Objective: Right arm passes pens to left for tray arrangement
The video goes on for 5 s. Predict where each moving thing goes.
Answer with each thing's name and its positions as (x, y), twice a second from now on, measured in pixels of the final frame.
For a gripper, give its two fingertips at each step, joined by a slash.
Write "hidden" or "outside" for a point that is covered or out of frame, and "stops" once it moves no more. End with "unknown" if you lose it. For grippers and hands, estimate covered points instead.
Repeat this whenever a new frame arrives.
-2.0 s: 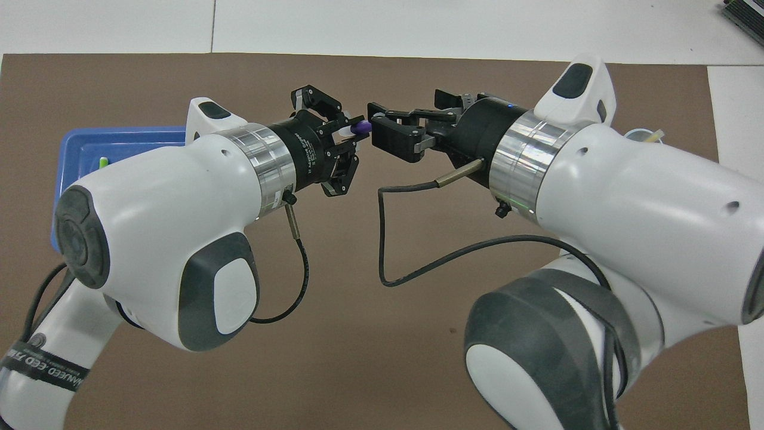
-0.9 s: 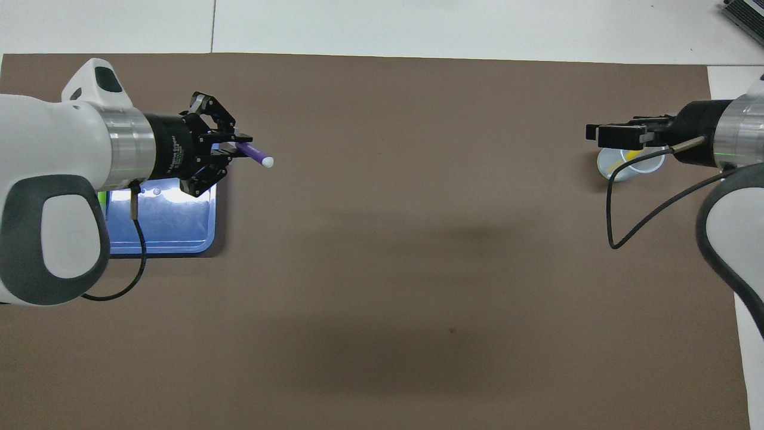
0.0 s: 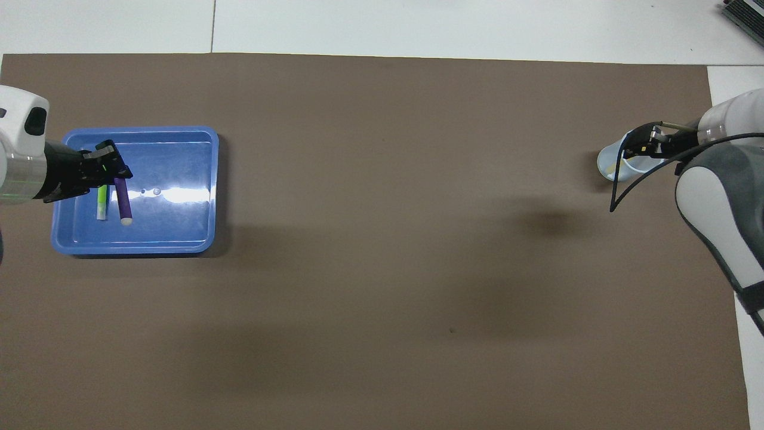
purple pen: (123, 196) (118, 196) (113, 182) (121, 176) (129, 178) (138, 180) (138, 180) (138, 180) (138, 180) (138, 180) hidden
yellow pen: hidden (636, 150) (636, 150) (636, 150) (636, 150) (636, 150) (636, 150) (636, 150) (640, 153) (643, 156) (651, 158)
robot's left gripper: (125, 171)/(117, 176) (123, 182)/(113, 185) (119, 165)/(110, 166) (127, 158)/(118, 159) (135, 162)/(126, 163) (139, 163)/(128, 164) (150, 159)/(108, 161) (146, 147)/(102, 152) (169, 133)/(131, 152) (208, 127)/(174, 158) (260, 132)/(235, 173)
robot's right gripper: (676, 168)/(627, 153) (690, 165)/(642, 150) (697, 145)/(659, 134) (690, 135)/(661, 125) (671, 130)/(646, 122) (675, 131)/(651, 123) (673, 134)/(651, 126) (670, 135)/(650, 128) (665, 134)/(654, 130) (663, 133)/(655, 130) (671, 135)/(663, 133)

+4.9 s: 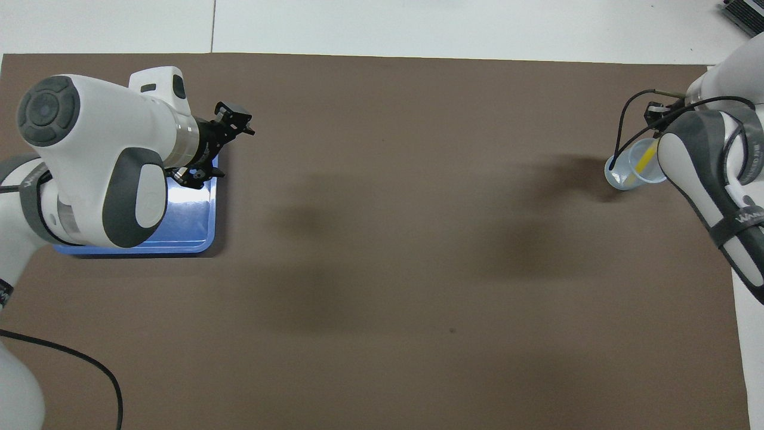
yellow pen: (646, 159) (670, 155) (684, 149) (640, 144) (589, 116) (536, 100) (483, 89) (465, 103) (453, 122) (445, 129) (443, 133)
robot's left gripper: (248, 130)/(221, 169) (314, 143)/(298, 191) (379, 160)/(372, 211) (419, 171)/(415, 224) (432, 161)/(434, 216) (445, 145)/(458, 200) (451, 108)/(471, 165) (438, 98)/(459, 152) (436, 100)/(451, 136) (435, 103)/(448, 132) (435, 108)/(447, 137)
robot's right gripper: (667, 135)/(658, 133) (695, 126)/(686, 124) (710, 116)/(699, 115) (672, 113)/(661, 111) (627, 83)/(618, 79) (562, 47)/(553, 41) (513, 64)/(505, 57) (501, 88)/(493, 81) (489, 106)/(481, 98) (481, 117)/(473, 110) (478, 120)/(470, 112)

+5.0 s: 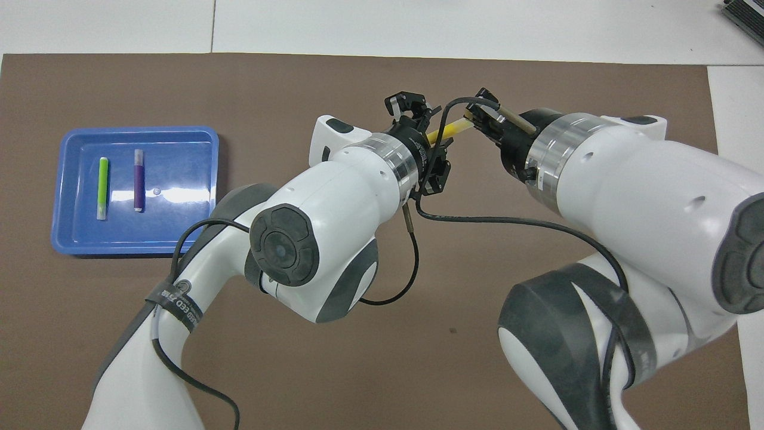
yellow pen: (443, 133) (440, 135) (438, 136) (437, 137) (436, 137) (437, 137) (437, 137) (437, 138) (438, 139) (435, 142) (430, 150)
robot's left gripper: (435, 108)/(447, 137) (429, 119)/(439, 148) (419, 128)/(427, 151) (417, 135)/(421, 147) (412, 125)/(423, 157) (414, 130)/(424, 161) (414, 131)/(424, 161) (417, 136)/(424, 156) (417, 136)/(421, 149) (416, 136)/(420, 148) (414, 142)/(417, 153)
robot's right gripper: (478, 119)/(471, 112) (474, 121)/(467, 114) (475, 121)/(468, 114) (475, 122)/(468, 115) (475, 122)/(468, 115) (475, 122)/(468, 115) (475, 122)/(468, 115) (475, 122)/(468, 115) (477, 123)/(469, 116) (479, 131)/(470, 122) (503, 151)/(461, 113)

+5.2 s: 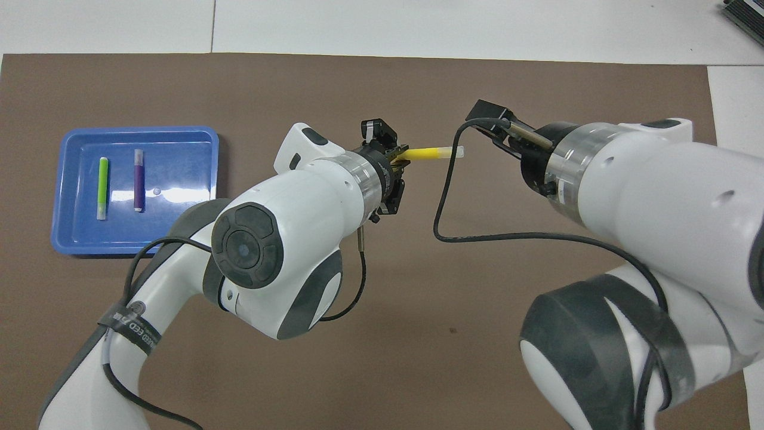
yellow pen: (427, 153) (359, 156) (281, 160) (219, 174) (174, 187) (157, 191) (179, 185) stops
robot's left gripper: (402, 146)/(404, 157) (341, 147)/(340, 158) (265, 143)/(262, 153) (203, 152)/(197, 160) (172, 162)/(163, 167) (160, 165)/(151, 167) (184, 163)/(176, 164) (185, 165)/(177, 167) (192, 164)/(165, 169) (186, 161)/(143, 168) (156, 179)/(106, 187)
robot's right gripper: (523, 155)/(475, 119) (611, 170)/(551, 152) (652, 194)/(592, 182) (697, 195)/(636, 189) (708, 198)/(646, 194) (730, 188)/(663, 191) (741, 192)/(671, 200) (755, 194)/(687, 199) (736, 203)/(669, 205) (727, 207)/(660, 207) (726, 210)/(659, 210)

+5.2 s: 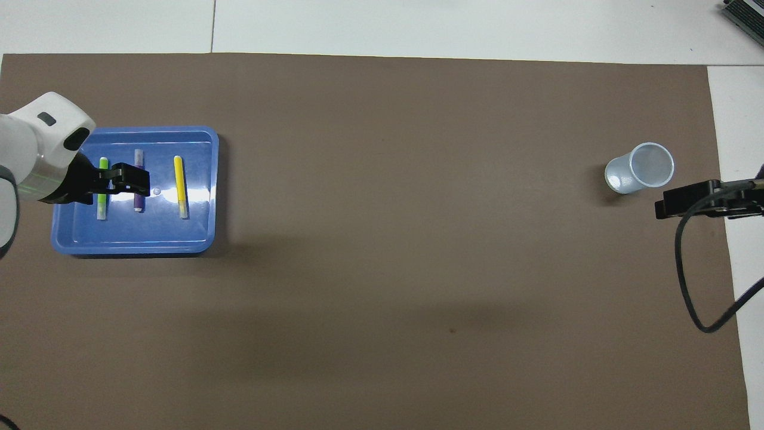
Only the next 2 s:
robot's left gripper: (144, 189)/(91, 197) (115, 219)/(52, 227) (98, 211)/(30, 219) (115, 206)/(51, 212) (113, 197)/(49, 202)

